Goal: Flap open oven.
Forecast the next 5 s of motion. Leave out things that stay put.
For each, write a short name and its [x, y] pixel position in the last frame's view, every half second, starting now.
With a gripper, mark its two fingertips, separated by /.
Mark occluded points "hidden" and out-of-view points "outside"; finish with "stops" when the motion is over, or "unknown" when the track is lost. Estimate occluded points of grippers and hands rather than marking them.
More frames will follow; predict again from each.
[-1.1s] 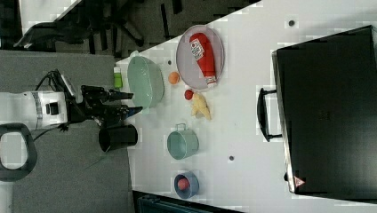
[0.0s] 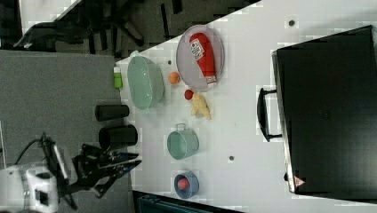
oven door with black handle: [278, 114] [278, 114] [278, 114] [278, 114] [278, 114] [277, 114] [275, 114] [267, 113] stops
robot gripper: [138, 155]/[142, 161] [179, 140]/[184, 144] [217, 126]/[223, 129] [253, 113]/[260, 116] [259, 115]/[266, 116] [264, 117]/[271, 117] [265, 118]/[271, 117] [251, 116]/[255, 115] [250, 118]/[254, 117] [252, 120]/[255, 119] [201, 118]/[205, 120]

